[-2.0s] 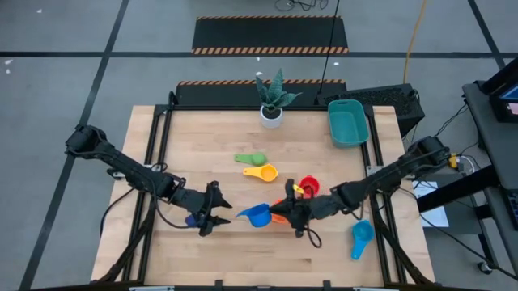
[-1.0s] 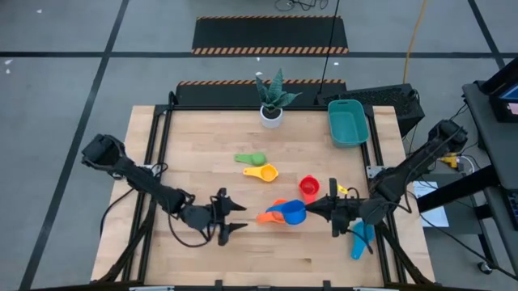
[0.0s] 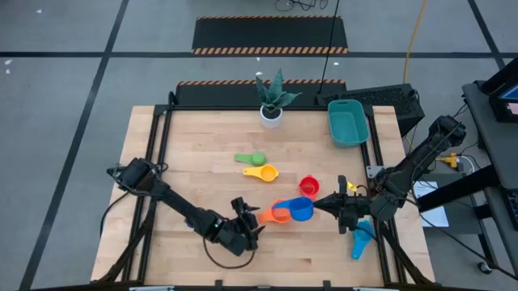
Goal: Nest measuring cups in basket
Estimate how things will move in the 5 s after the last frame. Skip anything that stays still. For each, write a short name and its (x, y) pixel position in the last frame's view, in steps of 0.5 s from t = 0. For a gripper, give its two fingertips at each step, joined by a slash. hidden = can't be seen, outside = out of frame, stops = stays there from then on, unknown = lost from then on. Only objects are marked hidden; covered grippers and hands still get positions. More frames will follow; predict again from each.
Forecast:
blue measuring cup: (296, 209) (296, 209) (286, 208) (281, 205) stops
robot's left gripper: (260, 207)/(265, 224) (255, 196)/(260, 212) (247, 189)/(251, 206) (247, 192)/(250, 211) (251, 190)/(254, 206) (256, 193)/(258, 207) (256, 193)/(258, 208) (256, 196)/(257, 211) (263, 186)/(263, 200) (275, 166)/(276, 179) (286, 177)/(281, 189)
robot's right gripper: (313, 204)/(313, 204) (313, 204)/(313, 204) (301, 206)/(301, 206) (296, 206)/(296, 206) (293, 210)/(293, 210) (290, 209)/(290, 208) (290, 212)/(290, 209) (290, 210)/(291, 204) (292, 220)/(292, 216) (293, 225)/(293, 221) (294, 230)/(294, 226)

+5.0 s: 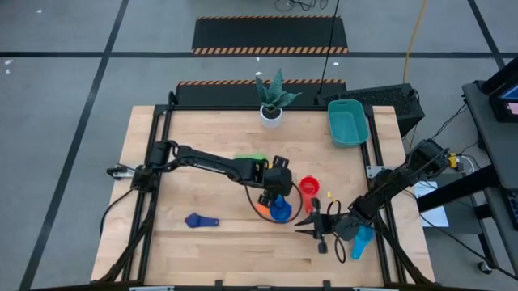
robot's left gripper: (286, 177)/(281, 189) (287, 178)/(281, 190) (280, 182)/(274, 193) (271, 192)/(266, 203) (264, 188)/(263, 201) (260, 211)/(259, 227) (257, 203)/(260, 224) (259, 204)/(261, 219) (260, 205)/(261, 218) (256, 203)/(256, 216) (252, 204)/(253, 217)
robot's right gripper: (294, 230)/(294, 226) (296, 232)/(295, 228) (296, 233)/(295, 229) (296, 233)/(295, 229) (296, 232)/(295, 228) (296, 232)/(295, 228) (296, 232)/(295, 228) (296, 232)/(295, 228) (295, 232)/(295, 228) (294, 225)/(294, 220) (302, 211)/(302, 206)

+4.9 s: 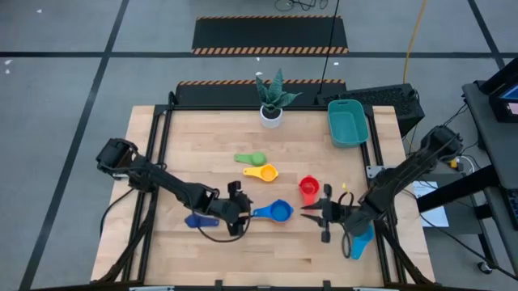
red measuring cup: (309, 191) (309, 191) (309, 191) (309, 191) (309, 190) (309, 188) (306, 186) (294, 190) (276, 203) (275, 207) (276, 208)
robot's right gripper: (300, 213)/(301, 208) (303, 214)/(303, 209) (313, 205)/(313, 200) (316, 196)/(315, 191) (315, 193)/(313, 188) (312, 191)/(312, 190) (311, 191)/(311, 191) (293, 198)/(293, 198) (276, 210)/(276, 210) stops

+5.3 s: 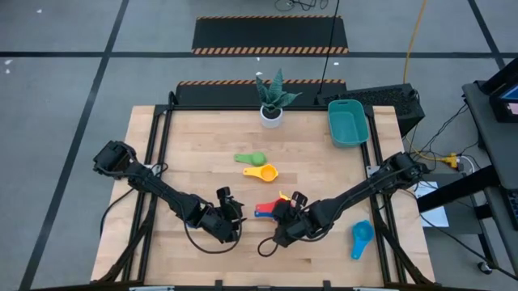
robot's left gripper: (244, 205)/(246, 218) (244, 205)/(246, 218) (244, 208)/(246, 221) (244, 211)/(246, 224) (243, 217)/(244, 231) (242, 222)/(243, 236) stops
robot's right gripper: (276, 216)/(276, 215) (275, 218)/(276, 215) (277, 228)/(280, 223) (313, 243)/(317, 239) (341, 262)/(347, 259) (347, 259)/(353, 257) (352, 258)/(362, 255) (352, 252)/(365, 248) (351, 255)/(364, 251) (354, 254)/(368, 250) (356, 249)/(367, 245)

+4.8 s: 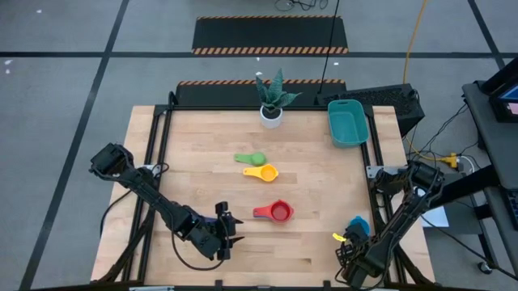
light blue measuring cup: (359, 232) (350, 230) (339, 230) (324, 213) (309, 198) (297, 197) (291, 204) (289, 207) stops
robot's left gripper: (243, 223)/(244, 237) (245, 221)/(245, 234) (251, 202)/(253, 215) (258, 193)/(260, 205) (269, 194)/(270, 208) (274, 192)/(275, 206) (274, 194)/(275, 208) (274, 198)/(274, 206) stops
robot's right gripper: (356, 249)/(369, 245) (358, 248)/(365, 245) (352, 241)/(355, 239) (338, 218)/(338, 218) (321, 191)/(321, 191) (309, 189)/(309, 189) (303, 193)/(303, 193) (301, 196)/(301, 196) stops

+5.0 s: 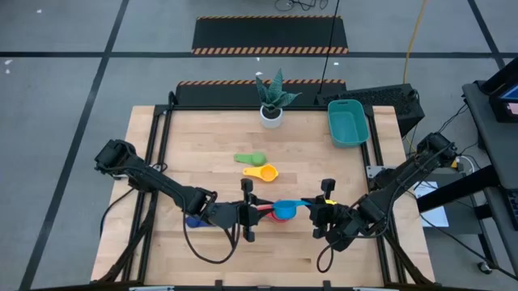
light blue measuring cup: (289, 209) (289, 209) (285, 205) (279, 200) (276, 200) (276, 202) (278, 204) (283, 206) (288, 207) (291, 213) (291, 218)
robot's left gripper: (275, 202)/(275, 208) (275, 205)/(275, 206) (271, 200)/(271, 200) (265, 196)/(265, 196) (262, 193)/(262, 193) (263, 197)/(263, 198) (264, 200)/(264, 200) (267, 198)/(267, 209) (260, 190)/(261, 205) (260, 186)/(262, 200) (265, 197)/(266, 213)
robot's right gripper: (301, 198)/(301, 198) (300, 199)/(300, 197) (300, 204)/(303, 193) (306, 196)/(310, 185) (297, 196)/(301, 184) (282, 198)/(286, 186) (279, 196)/(280, 195) (281, 196)/(281, 196) (291, 197)/(291, 197) (295, 203)/(295, 203) (283, 215)/(283, 215)

